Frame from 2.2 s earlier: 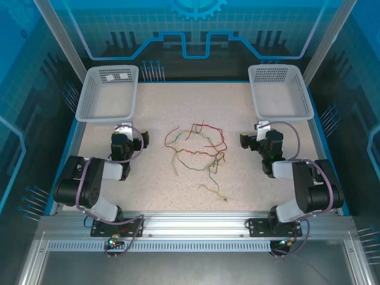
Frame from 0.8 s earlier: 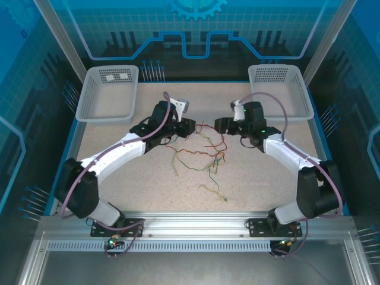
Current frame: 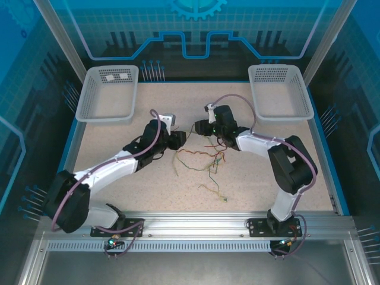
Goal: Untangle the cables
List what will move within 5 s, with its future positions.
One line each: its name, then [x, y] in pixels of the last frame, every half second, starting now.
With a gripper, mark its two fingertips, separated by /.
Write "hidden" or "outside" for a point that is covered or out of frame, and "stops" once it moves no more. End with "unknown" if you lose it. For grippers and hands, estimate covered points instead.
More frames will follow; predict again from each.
short red cable: [213, 134] [214, 132] [212, 129] [211, 126] [211, 124] [211, 122] [223, 120] [255, 115] [270, 109] [269, 99] [269, 88]
long red cable: [211, 138] [213, 137] [212, 134] [211, 131] [209, 129] [200, 121] [183, 116] [169, 116] [160, 122] [166, 130] [185, 136]
robot's left gripper: [174, 133]/[184, 134] [167, 132]/[178, 133] [173, 126]/[187, 130] [180, 124]/[194, 134] [188, 133]/[190, 134] [177, 126]/[177, 127] [146, 119]/[146, 119] [133, 120]/[133, 120] [129, 124]/[129, 124] [145, 119]/[145, 119] [168, 129]/[168, 130]
robot's right gripper: [197, 124]/[205, 123] [203, 120]/[203, 119] [217, 102]/[218, 102] [206, 118]/[206, 117] [204, 119]/[204, 119] [215, 115]/[215, 115] [251, 106]/[251, 106] [283, 108]/[283, 108] [300, 109]/[301, 109] [288, 100]/[288, 100] [282, 87]/[282, 87]

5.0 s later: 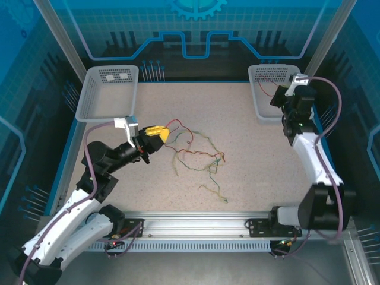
short red cable: [269, 88] [274, 92] [273, 97] stops
long red cable: [182, 135] [190, 136] [194, 133] [191, 127] [189, 122] [188, 118] [195, 112] [205, 109] [220, 106] [258, 101] [283, 96]
robot's left gripper: [167, 129]/[167, 129] [175, 128]/[175, 128] [179, 124]/[179, 124] [176, 116]/[176, 116] [174, 112]/[175, 113] [174, 115]/[174, 115] [171, 122]/[171, 123] [195, 137]/[195, 137] [187, 128]/[191, 132] [169, 128]/[178, 136] [171, 130]/[180, 137]
robot's right gripper: [282, 87]/[282, 87] [284, 86]/[285, 86] [272, 89]/[293, 94] [245, 107]/[266, 100] [203, 147]/[217, 129] [192, 122]/[197, 118] [207, 102]/[207, 102] [208, 94]/[208, 94] [226, 94]/[226, 94] [275, 96]/[275, 96] [300, 88]/[301, 88]

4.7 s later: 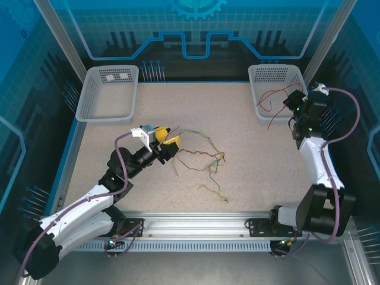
long red cable: [281, 99] [286, 94] [285, 91] [281, 93] stops
long yellow cable: [204, 160] [204, 160] [204, 160] [204, 160] [204, 160] [204, 160] [204, 160] [204, 160] [204, 160] [207, 154] [211, 145]
long green cable: [199, 156] [199, 156] [199, 156] [199, 156] [199, 156] [199, 156] [199, 156] [199, 156] [199, 156] [203, 150] [207, 142]
robot's left gripper: [170, 129]/[179, 137] [172, 131]/[181, 137] [173, 132]/[182, 138] [173, 132]/[182, 138] [176, 130]/[185, 133] [184, 140]/[194, 144] [173, 140]/[183, 141] [177, 144]/[179, 144] [169, 130]/[182, 132] [175, 135]/[184, 138] [180, 132]/[180, 132]
robot's right gripper: [295, 93]/[295, 93] [301, 86]/[301, 86] [299, 76]/[299, 77] [284, 87]/[288, 95] [269, 92]/[283, 101] [213, 142]/[224, 140] [215, 141]/[225, 139] [214, 137]/[225, 135] [213, 134]/[225, 132] stops

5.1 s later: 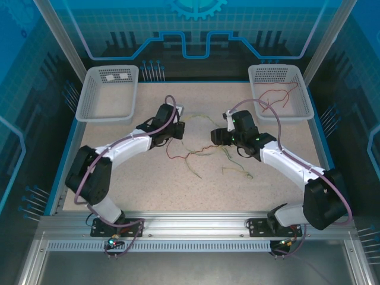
long yellow cable: [211, 144] [212, 136] [214, 128] [215, 126] [213, 131] [213, 130] [214, 128] [218, 130] [223, 133] [226, 148] [228, 157]
long green cable: [208, 141] [209, 133] [211, 125] [211, 123] [210, 128] [210, 127] [211, 126] [216, 127] [221, 130] [224, 144] [225, 153]
robot's left gripper: [180, 127]/[180, 127] [178, 122]/[178, 122] [176, 118]/[176, 118] [175, 118]/[175, 118] [174, 121]/[175, 121] [175, 120]/[175, 120] [175, 119]/[175, 120] [180, 121]/[181, 121] [183, 121]/[183, 121] [188, 129]/[188, 129] [192, 134]/[192, 134]
robot's right gripper: [214, 134]/[227, 132] [217, 134]/[230, 129] [231, 128]/[248, 120] [248, 119]/[265, 118] [235, 134]/[249, 127] [230, 138]/[241, 128] [227, 136]/[228, 135] [208, 145]/[208, 145] [198, 150]/[203, 140] [209, 123]/[220, 116] [206, 134]/[219, 115]

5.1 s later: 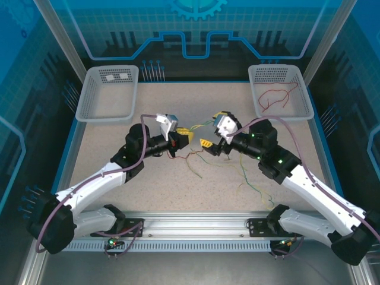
long yellow cable: [228, 158] [223, 166] [223, 169] [225, 172] [227, 174] [228, 176] [228, 177] [228, 177] [226, 178] [223, 178] [202, 148]
long green cable: [226, 154] [219, 160] [219, 163] [221, 165] [223, 168] [224, 170] [224, 171] [224, 171] [223, 171] [220, 171] [201, 146]
robot's left gripper: [192, 133]/[193, 134] [190, 133]/[193, 137] [180, 131]/[187, 139] [179, 130]/[184, 138] [180, 132]/[185, 141] [179, 131]/[186, 142] [182, 136]/[184, 138] [179, 130]/[189, 148] [182, 134]/[187, 143] [185, 139]/[185, 139] [181, 125]/[181, 126]
robot's right gripper: [202, 138]/[214, 118] [202, 127]/[202, 126] [210, 123]/[211, 122] [210, 126]/[210, 125] [208, 128]/[209, 127] [206, 133]/[207, 132] [206, 134]/[207, 133] [208, 133]/[208, 132] [207, 135]/[207, 134] [207, 136]/[207, 135] [206, 135]/[222, 114]

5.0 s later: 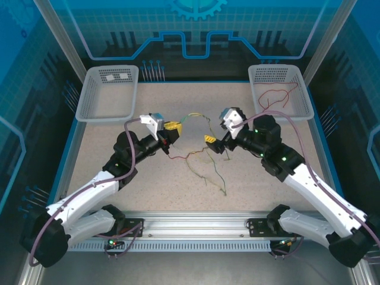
long yellow cable: [202, 148] [206, 140] [208, 140] [216, 136] [225, 131] [234, 126] [236, 116] [230, 112] [226, 112] [226, 116] [223, 118]
long green cable: [201, 146] [205, 138] [207, 138] [217, 136] [227, 133] [238, 130] [239, 123] [231, 120] [225, 121] [227, 123] [223, 126]
robot's left gripper: [180, 125]/[181, 125] [182, 116]/[182, 116] [187, 116]/[187, 117] [168, 114]/[168, 115] [151, 119]/[152, 119] [145, 122]/[145, 122] [153, 118]/[153, 118] [172, 122]/[172, 122] [169, 124]/[177, 133] [161, 122]/[172, 138] [173, 125]/[173, 126]
robot's right gripper: [207, 135]/[222, 114] [185, 147]/[198, 128] [168, 137]/[184, 121] [181, 127]/[181, 127] [216, 115]/[216, 115] [225, 117]/[225, 117] [225, 120]/[225, 119] [202, 123]/[203, 123] [204, 124]/[204, 123] [209, 125]/[209, 124] [204, 129]/[204, 128]

